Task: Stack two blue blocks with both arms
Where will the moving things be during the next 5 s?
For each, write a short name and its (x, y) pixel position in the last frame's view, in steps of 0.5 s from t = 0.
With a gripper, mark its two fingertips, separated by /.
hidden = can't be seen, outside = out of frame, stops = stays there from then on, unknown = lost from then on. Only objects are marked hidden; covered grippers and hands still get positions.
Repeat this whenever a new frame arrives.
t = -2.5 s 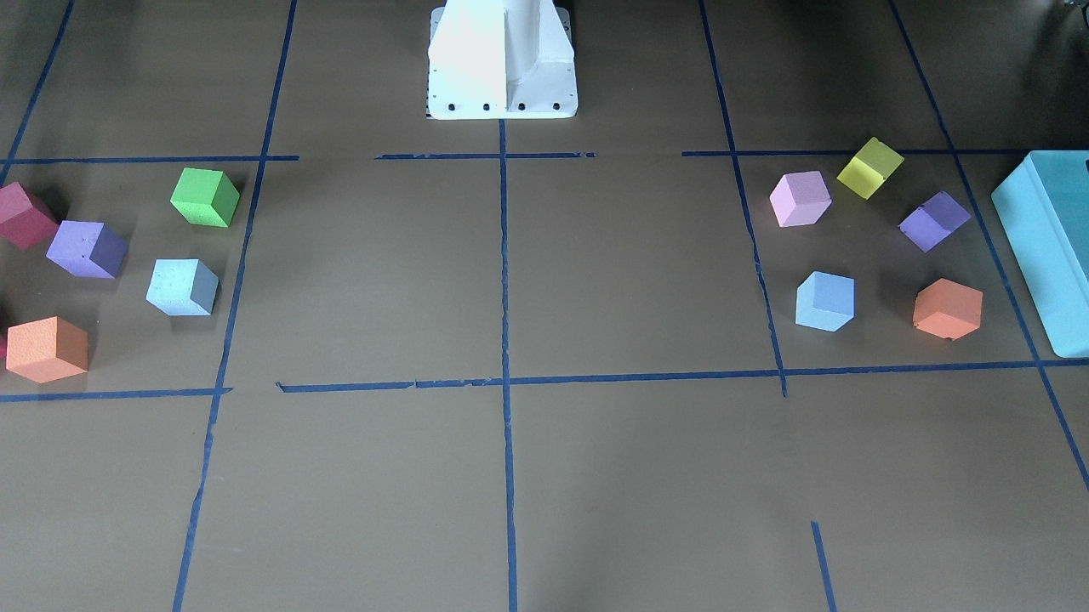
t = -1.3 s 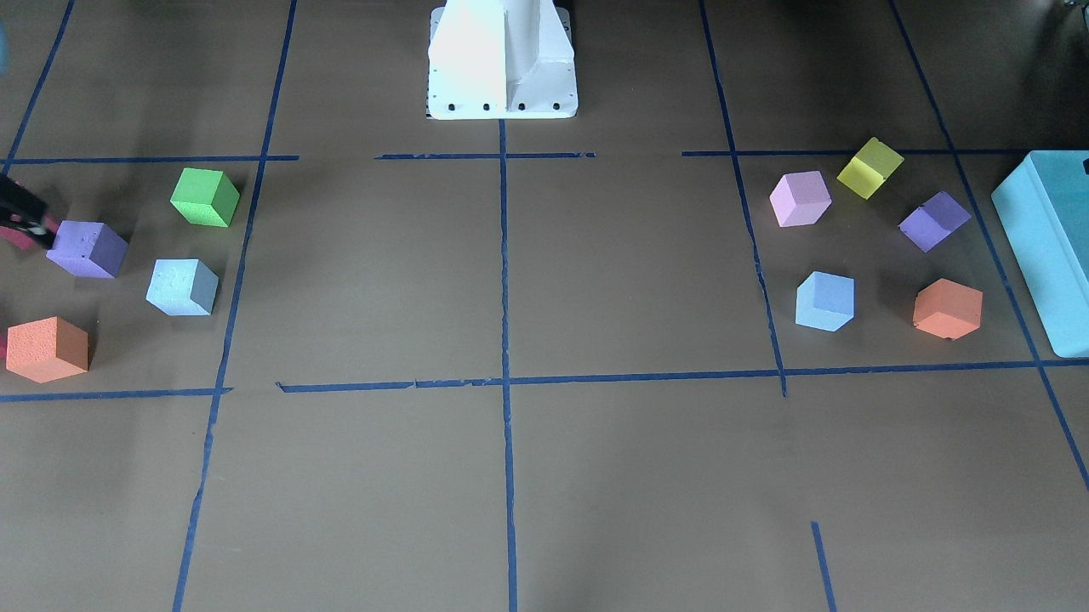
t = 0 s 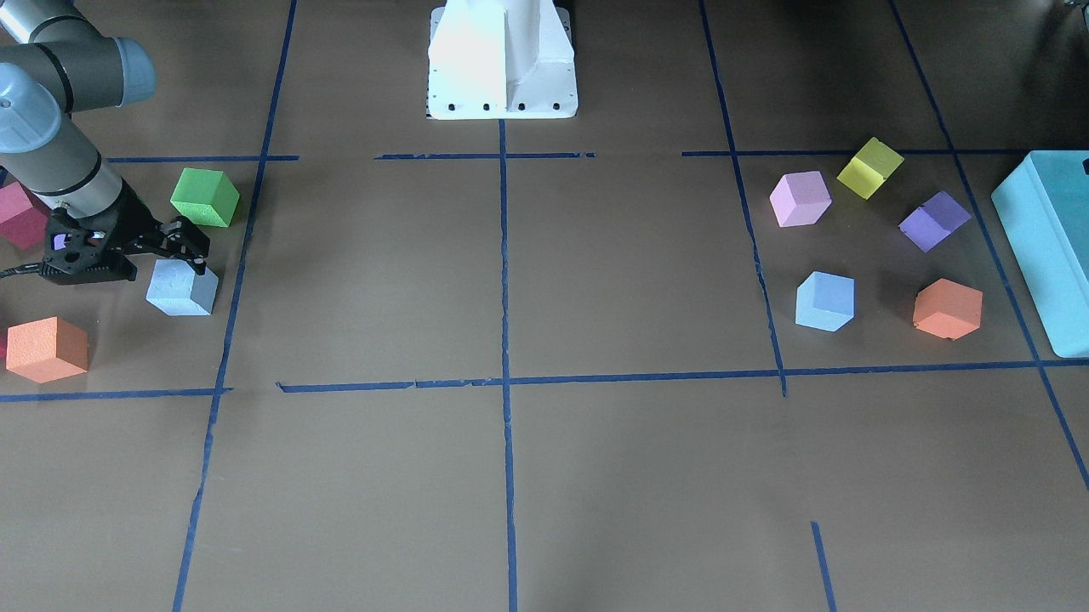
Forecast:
light blue block: (182, 287) (182, 287) (204, 293) (264, 303) (415, 311) (494, 313) (512, 310) stops
robot's left gripper: outside outside outside outside outside outside outside outside outside outside outside/(1059, 222)
robot's right gripper: (207, 268)/(145, 273) (213, 275)/(151, 279) (220, 285)/(177, 288) (290, 298)/(254, 300) (450, 311)/(415, 310) (533, 309)/(498, 308) (551, 304)/(496, 304) (539, 302)/(474, 302) (396, 320)/(320, 327) (121, 303)/(37, 327) outside

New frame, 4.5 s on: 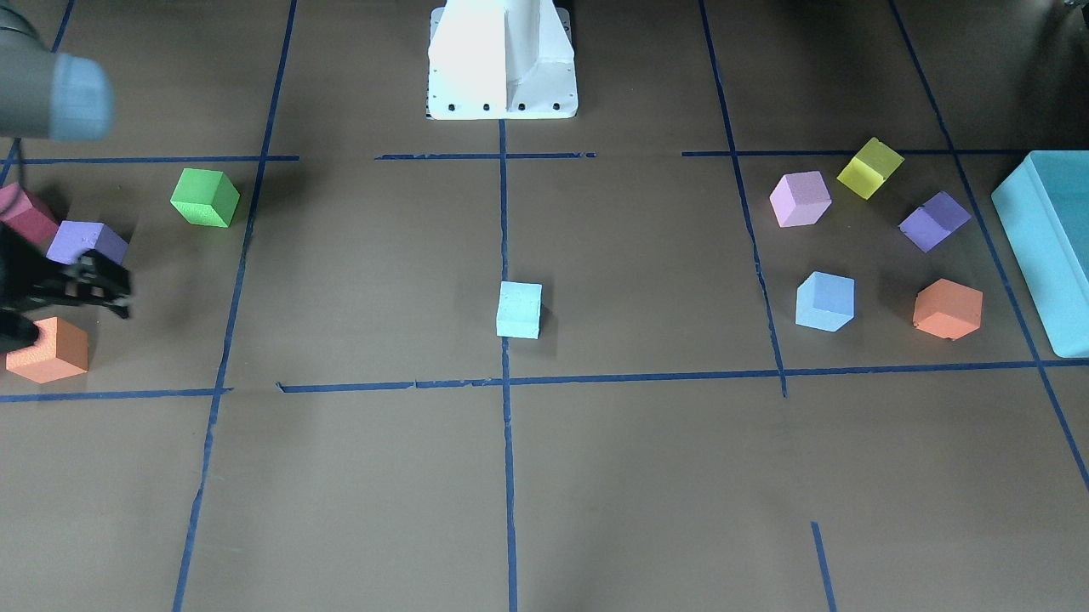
light blue block: (825, 301) (825, 301) (825, 301) (825, 301) (825, 301) (817, 300) (786, 297) (755, 293) (687, 293) (608, 293) (528, 294)
robot's left gripper: outside outside/(1067, 221) (994, 262)/(930, 243) (901, 283)/(841, 265) (869, 294)/(810, 282) (853, 308)/(796, 297) (841, 314)/(798, 304) (791, 303)/(756, 297) (647, 301)/(609, 297) (560, 298)/(523, 294) (545, 295)/(509, 293)
robot's right gripper: (141, 309)/(57, 333) outside outside stops

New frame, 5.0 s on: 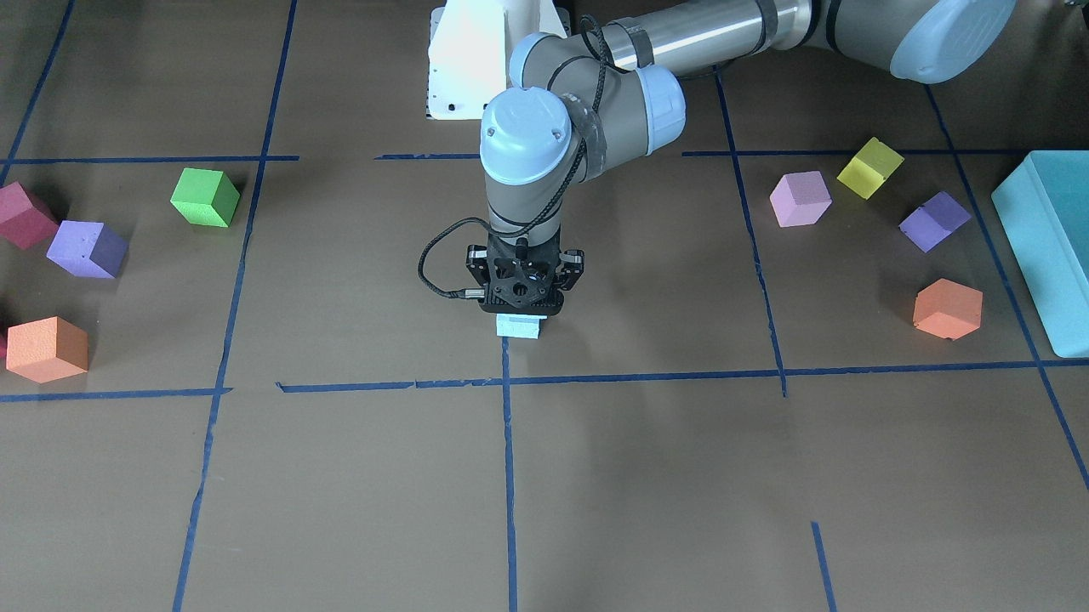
robot's left gripper: (545, 295)/(509, 293) (552, 294)/(496, 291) (563, 291)/(496, 286) (707, 288)/(635, 277) (986, 283)/(910, 260) outside/(1074, 218) outside/(1083, 206) outside/(1086, 203) stops

